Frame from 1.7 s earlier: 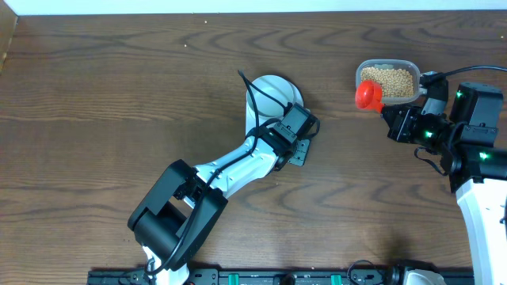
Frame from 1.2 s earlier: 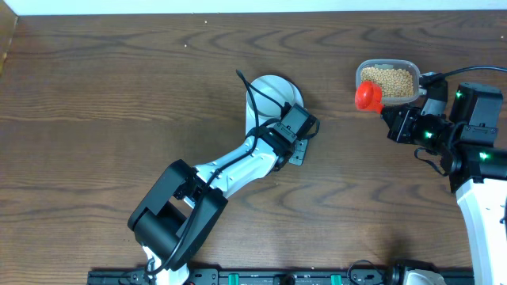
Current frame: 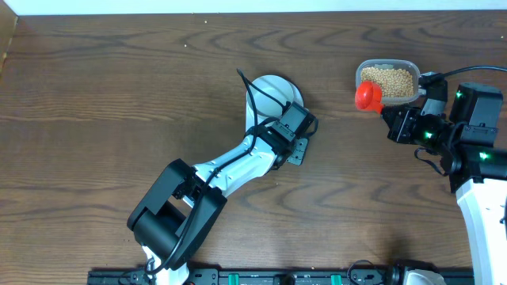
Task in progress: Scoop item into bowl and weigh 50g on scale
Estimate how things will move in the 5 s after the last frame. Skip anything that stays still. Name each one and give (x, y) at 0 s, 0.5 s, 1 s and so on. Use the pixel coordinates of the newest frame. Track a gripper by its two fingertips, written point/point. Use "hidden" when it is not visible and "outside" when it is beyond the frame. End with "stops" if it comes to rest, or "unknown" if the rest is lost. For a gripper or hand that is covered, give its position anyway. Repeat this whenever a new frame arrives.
red plastic scoop: (371, 98) (370, 98) (370, 99) (372, 99) (377, 98) (383, 98) (388, 93) (392, 87) (396, 80) (396, 75) (397, 73)
robot's left gripper: (283, 142)/(301, 149) (283, 143)/(301, 149) (289, 146)/(306, 153) (284, 141)/(305, 148) (258, 137)/(283, 145) (239, 138)/(276, 149) (245, 138)/(280, 156) (236, 130)/(272, 151) stops
robot's right gripper: (383, 111)/(383, 111) (383, 112)/(383, 112) (383, 112)/(383, 112) (384, 112)/(384, 112) (389, 111)/(389, 111) (394, 111)/(394, 111) (395, 109)/(395, 109) (394, 111)/(394, 111) (403, 94)/(403, 94) (406, 81)/(406, 81) (404, 77)/(404, 77)

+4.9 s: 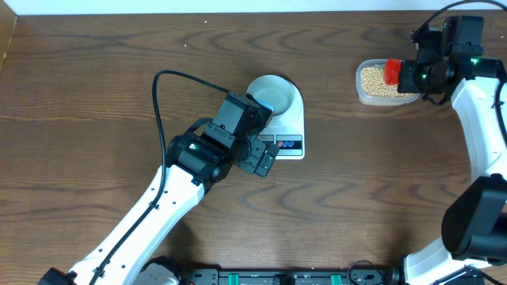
red plastic scoop: (394, 72) (406, 78) (412, 78) (397, 79) (394, 80) (397, 80) (399, 75) (393, 66) (374, 61) (328, 71) (287, 83)
robot's right gripper: (402, 77)/(402, 77) (416, 82)/(416, 82) (419, 83)/(419, 83) (399, 87)/(399, 87) (403, 93)/(403, 93) (413, 92)/(413, 92) (418, 88)/(418, 88) (434, 80)/(434, 80) (393, 76)/(393, 76) (341, 80)/(341, 80) (308, 90)/(308, 90)

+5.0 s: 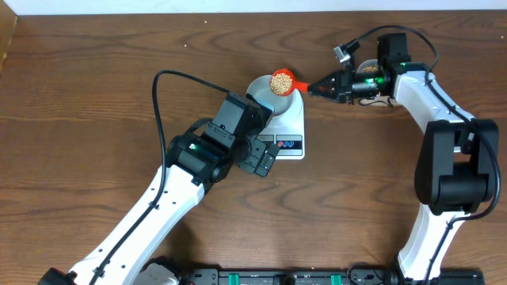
red plastic scoop: (287, 83) (277, 88) (276, 98) (280, 96) (290, 93) (288, 85) (288, 78) (297, 71) (367, 62) (399, 68) (391, 81)
robot's right gripper: (308, 90)/(308, 90) (296, 94)/(296, 94) (295, 104)/(295, 104) (300, 102)/(300, 102) (302, 99)/(302, 99) (297, 95)/(297, 95) (297, 93)/(297, 93) (301, 87)/(301, 87) (388, 69)/(388, 69) (407, 81)/(407, 81) (394, 91)/(394, 91)

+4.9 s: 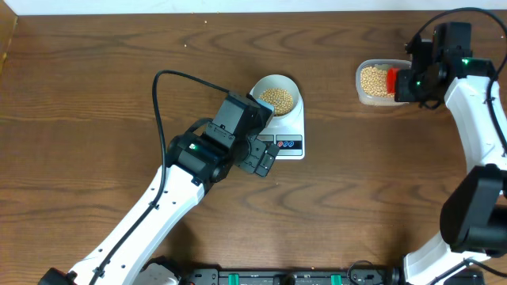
red plastic scoop: (394, 80) (387, 82) (385, 83) (401, 80) (402, 71) (390, 63) (331, 70) (301, 83) (288, 92) (285, 91) (285, 88)
robot's right gripper: (399, 90)/(399, 90) (398, 92)/(398, 92) (396, 93)/(396, 93) (421, 93)/(421, 93) (423, 85)/(423, 85) (410, 79)/(410, 79) (356, 81)/(356, 81) (316, 89)/(316, 89) (304, 97)/(304, 97) (301, 98)/(301, 98) (301, 94)/(301, 94)

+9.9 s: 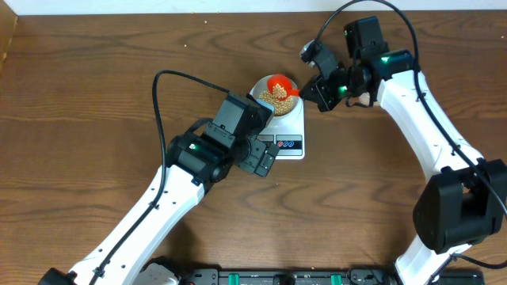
red plastic scoop: (282, 88) (299, 73) (323, 58) (353, 46) (360, 49) (383, 51) (339, 55) (310, 62) (298, 69) (294, 71) (292, 72)
robot's right gripper: (302, 94)/(302, 94) (319, 82)/(319, 82) (346, 70)/(346, 70) (378, 62)/(378, 62) (380, 64)/(380, 64) (403, 64)/(403, 64) (362, 62)/(362, 62) (328, 72)/(328, 72) (313, 79)/(313, 79) stops

